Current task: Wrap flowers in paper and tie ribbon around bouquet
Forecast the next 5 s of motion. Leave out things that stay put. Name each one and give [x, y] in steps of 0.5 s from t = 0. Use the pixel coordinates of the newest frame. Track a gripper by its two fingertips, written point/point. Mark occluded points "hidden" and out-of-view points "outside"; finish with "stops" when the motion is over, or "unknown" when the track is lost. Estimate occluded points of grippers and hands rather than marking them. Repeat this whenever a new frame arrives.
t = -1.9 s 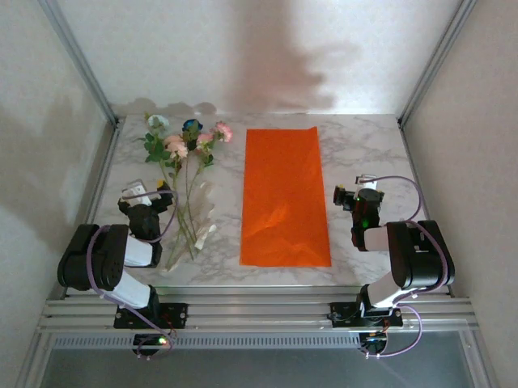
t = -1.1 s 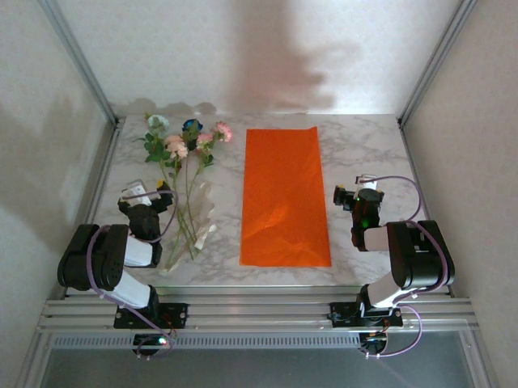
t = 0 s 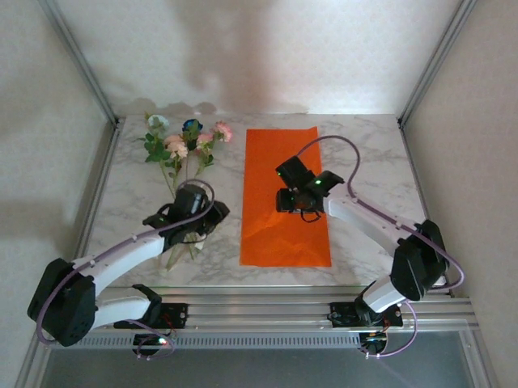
robot's left gripper: [221, 216]/[226, 211] [213, 238]/[214, 236] [203, 241]/[204, 238] [209, 244]/[211, 241] [225, 258]/[226, 256] [236, 251]/[236, 251] [231, 257]/[231, 257] [231, 257]/[231, 257] [230, 256]/[230, 256] [221, 255]/[221, 255] [226, 258]/[226, 258]
robot's right gripper: [282, 205]/[297, 205] [241, 268]/[255, 255] [244, 263]/[253, 254] [246, 263]/[253, 257] [251, 255]/[251, 255] [246, 263]/[258, 256] [245, 264]/[261, 254] [252, 259]/[255, 258] [243, 261]/[259, 251] [236, 267]/[250, 254] [245, 260]/[245, 259]

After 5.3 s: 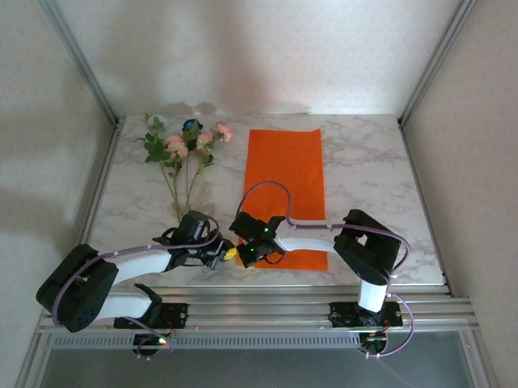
orange wrapping paper: [283, 200] [285, 198] [287, 195] [293, 189] [303, 183] [307, 187] [306, 190] [307, 199] [294, 205] [284, 207] [284, 207]
robot's left gripper: [235, 251]/[235, 250] [239, 251]/[239, 251] [251, 236]/[251, 236] [255, 234]/[255, 234] [231, 207]/[231, 207] [222, 200]/[222, 200] [221, 177]/[221, 177] [271, 212]/[271, 212] [241, 212]/[241, 212] [231, 216]/[231, 216] [227, 201]/[231, 195]
robot's right gripper: [248, 257]/[248, 257] [252, 253]/[252, 253] [261, 236]/[262, 236] [329, 218]/[330, 218] [348, 264]/[358, 269] [347, 217]/[365, 226] [319, 190]/[332, 196] [318, 205]/[329, 211] [299, 221]/[310, 227] [294, 218]/[305, 224] [295, 210]/[308, 215]

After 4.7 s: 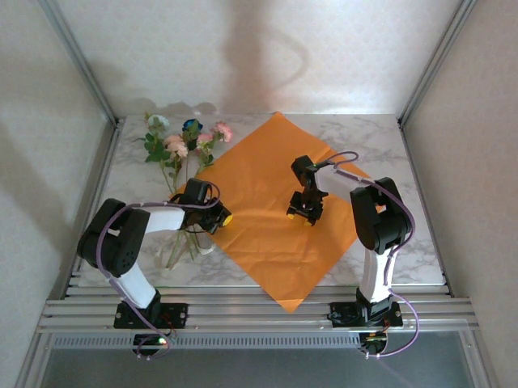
pink flower stem: [199, 175] [199, 175] [199, 175] [196, 174] [194, 173] [194, 174] [195, 175] [195, 175] [195, 174] [195, 174] [217, 176]
robot's left gripper: [230, 217]/[230, 217] [208, 174]/[213, 167] [185, 187]/[192, 186] [185, 204]/[189, 204] [184, 195]/[184, 195] [184, 194]/[184, 194] [186, 203]/[190, 203] [186, 204]/[190, 204] [187, 201]/[187, 201] [189, 169]/[189, 169] [243, 167]/[243, 167]
robot's right gripper: [294, 218]/[305, 223] [291, 202]/[304, 206] [285, 209]/[300, 214] [284, 210]/[299, 215] [284, 210]/[299, 215] [284, 210]/[299, 215] [284, 210]/[299, 215] [284, 210]/[299, 215] [285, 210]/[299, 215] [288, 207]/[302, 212] [292, 210]/[306, 215]

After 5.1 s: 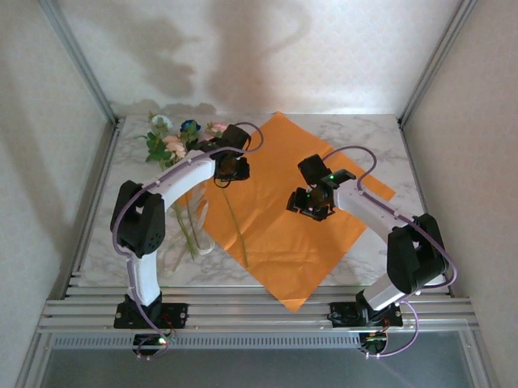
pink flower stem: [221, 176] [222, 176] [227, 175] [239, 139] [269, 145] [273, 162] stops
blue rose stem: [189, 174] [189, 174] [189, 174] [189, 174] [189, 174] [189, 174] [189, 174] [188, 171] [196, 139] [252, 131] [290, 157]
robot's left gripper: [237, 174]/[243, 173] [218, 196]/[228, 194] [225, 189]/[225, 189] [240, 157]/[240, 157] [269, 162]/[269, 162] [256, 162]/[266, 159] [181, 173]/[190, 169] [186, 179]/[189, 179] [189, 158]/[189, 158] [252, 132]/[252, 132] [290, 167]/[290, 167]
robot's right gripper: [292, 210]/[307, 215] [291, 210]/[307, 216] [291, 211]/[306, 217] [301, 204]/[317, 210] [309, 202]/[324, 209] [310, 204]/[325, 211] [306, 206]/[322, 212] [304, 203]/[319, 209] [301, 203]/[317, 209] [307, 209]/[312, 212] [310, 215]/[315, 217]

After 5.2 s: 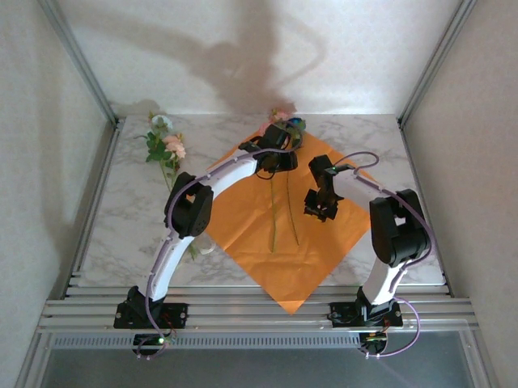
pale blue leafy flower stem: [167, 172] [167, 172] [167, 172] [167, 172] [168, 172] [166, 172] [165, 172] [181, 139] [210, 100] [239, 121] [268, 142]
robot's left gripper: [283, 166]/[294, 164] [167, 151]/[177, 145] [166, 179]/[175, 176] [157, 177]/[166, 174] [163, 178]/[168, 177] [161, 176]/[171, 173] [165, 181]/[170, 179] [152, 163]/[152, 163] [236, 117]/[237, 117] [282, 163]/[283, 163] [256, 145]/[269, 143]

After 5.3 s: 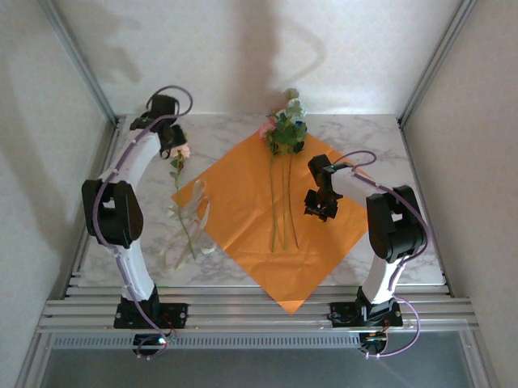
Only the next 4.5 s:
peach flower stem: [178, 183] [177, 181] [172, 167] [227, 135] [270, 142] [269, 159] stops
robot's left gripper: [167, 143]/[180, 139] [173, 186]/[184, 186] [170, 179]/[170, 179] [194, 125]/[194, 125] [275, 145]/[275, 145] [260, 153]/[270, 153] [256, 220]/[258, 219] [263, 219]/[264, 218] [264, 208]/[264, 208] [264, 208]/[264, 208]
robot's right gripper: [310, 216]/[316, 219] [310, 215]/[316, 218] [310, 216]/[316, 218] [310, 215]/[316, 218] [310, 207]/[318, 211] [312, 217]/[324, 223] [299, 241]/[310, 243] [306, 236]/[315, 240] [290, 246]/[306, 247] [296, 270]/[317, 272]

